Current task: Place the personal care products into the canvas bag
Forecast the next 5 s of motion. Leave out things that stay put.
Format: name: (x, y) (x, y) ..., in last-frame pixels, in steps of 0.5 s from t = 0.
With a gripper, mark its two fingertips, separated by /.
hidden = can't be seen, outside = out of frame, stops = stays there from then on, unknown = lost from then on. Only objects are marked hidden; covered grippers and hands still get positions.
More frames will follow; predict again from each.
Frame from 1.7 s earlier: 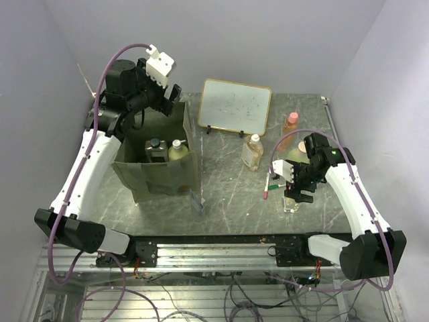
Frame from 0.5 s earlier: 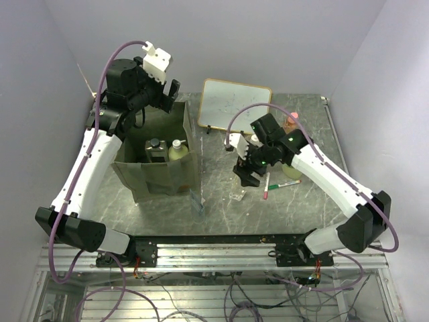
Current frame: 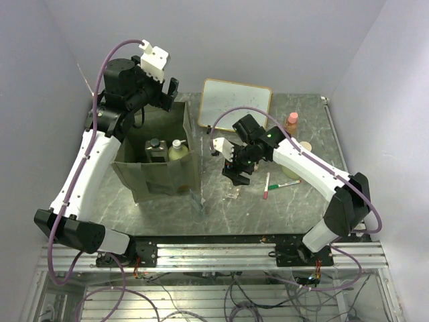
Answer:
clear bottle with dark cap: (234, 182) (234, 182) (234, 182) (234, 182) (234, 182) (234, 182) (234, 182) (234, 182) (234, 182) (233, 182) (234, 168)
robot's left gripper: (154, 78)/(178, 92) (154, 77)/(177, 91) (156, 77)/(179, 93) (164, 76)/(185, 94) (208, 101)/(218, 125) (230, 148)/(231, 171) (231, 161)/(230, 182) (238, 166)/(236, 187) (241, 167)/(239, 188) (240, 168)/(239, 186) (240, 154)/(238, 174)
robot's right gripper: (235, 183)/(237, 165) (235, 185)/(236, 167) (234, 186)/(236, 163) (234, 177)/(239, 152) (260, 150)/(277, 130) (277, 138)/(297, 126) (280, 136)/(300, 127) (282, 137)/(302, 128) (283, 138)/(303, 130) (283, 138)/(303, 130) (283, 132)/(304, 124)

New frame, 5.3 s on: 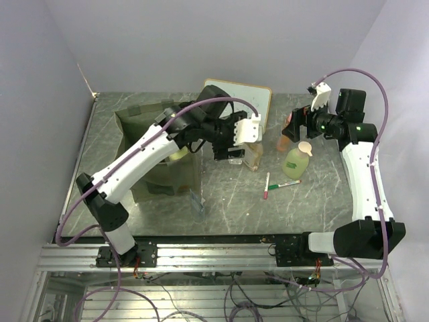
clear bottle with dark cap: (234, 152) (212, 131) (177, 110) (157, 137) (151, 153) (153, 158) hidden hidden hidden hidden hidden
robot's left gripper: (240, 134)/(238, 157) (211, 108)/(217, 133) (160, 81)/(175, 106) (142, 108)/(158, 129) (146, 134)/(158, 152) (154, 139)/(163, 156) (162, 145)/(168, 162) (172, 148)/(174, 165) (183, 150)/(184, 168) (183, 155)/(184, 172) (180, 155)/(181, 172)
robot's right gripper: (283, 131)/(303, 123) (280, 127)/(300, 119) (279, 128)/(298, 119) (271, 129)/(290, 119) (265, 133)/(282, 121) (265, 134)/(282, 122) stops

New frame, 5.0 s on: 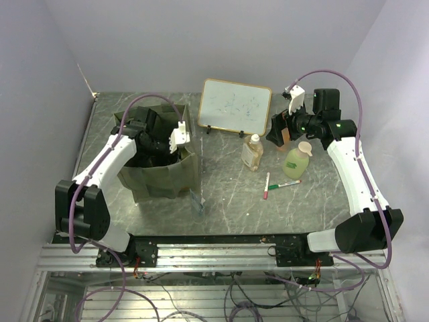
robot's left gripper: (179, 155)/(181, 172) (180, 155)/(181, 173) (182, 155)/(183, 172) (184, 156)/(184, 173) (184, 155)/(184, 172) (185, 148)/(186, 169) (184, 137)/(186, 158) (180, 131)/(183, 154) (167, 122)/(174, 145) (152, 105)/(167, 126) (148, 91)/(166, 112)
robot's right gripper: (267, 137)/(284, 125) (267, 137)/(284, 125) (267, 138)/(284, 126) (267, 138)/(285, 126) (267, 139)/(285, 126) (267, 139)/(285, 126) (268, 138)/(286, 126) (268, 139)/(286, 126) (268, 138)/(286, 126) (275, 133)/(295, 123) (292, 126)/(315, 121)

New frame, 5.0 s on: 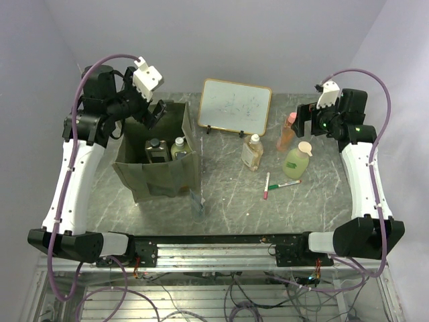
amber bottle with white cap: (252, 153) (252, 153) (252, 153) (252, 153) (252, 153) (252, 153) (252, 153) (250, 156) (245, 165) (242, 172) (242, 173)
robot's left gripper: (148, 91)/(166, 112) (152, 91)/(169, 113) (156, 93)/(172, 114) (155, 92)/(171, 114) (155, 92)/(170, 114) (156, 92)/(171, 114) (156, 92)/(171, 114) (156, 92)/(170, 114) (159, 91)/(173, 114) (172, 95)/(186, 116) (188, 98)/(200, 120)
robot's right gripper: (292, 126)/(315, 121) (285, 129)/(305, 118) (257, 140)/(271, 125) (250, 141)/(258, 132) (250, 142)/(256, 135) (250, 141)/(256, 136) (249, 143)/(256, 137) (250, 142)/(255, 138) (245, 155)/(250, 151) (242, 160)/(248, 157) (241, 157)/(255, 150)

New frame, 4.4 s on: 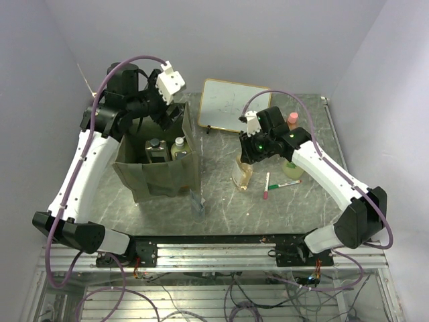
robot's left gripper: (170, 94)/(184, 116) (185, 97)/(197, 119) (216, 113)/(225, 136) (239, 139)/(241, 162) (248, 143)/(240, 166) (254, 160)/(241, 178) (250, 164)/(241, 178) (245, 161)/(242, 180) (243, 158)/(240, 178) (243, 161)/(239, 176) (243, 162)/(240, 174)
robot's right gripper: (242, 160)/(248, 157) (238, 161)/(252, 153) (269, 138)/(287, 133) (287, 132)/(305, 129) (298, 135)/(315, 135) (300, 136)/(317, 137) (299, 137)/(315, 139) stops

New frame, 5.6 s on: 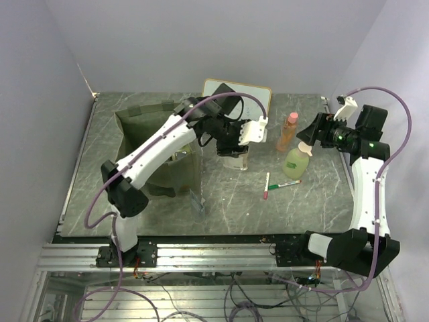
amber bottle with white cap: (236, 154) (225, 137) (187, 111) (158, 124) (149, 145) (152, 154) (157, 158) hidden hidden hidden hidden
robot's left gripper: (242, 143)/(239, 158) (229, 123)/(227, 141) (189, 88)/(193, 107) (156, 98)/(163, 116) (153, 127)/(158, 142) (154, 140)/(157, 154) (158, 145)/(161, 158) (165, 146)/(166, 158) (170, 151)/(170, 162) (177, 157)/(177, 157) (177, 156)/(177, 161)
robot's right gripper: (298, 134)/(313, 135) (280, 128)/(295, 122) (269, 128)/(283, 120) (268, 128)/(283, 120) (266, 131)/(281, 124) (267, 133)/(281, 126) (267, 135)/(281, 127) (267, 135)/(282, 127) stops

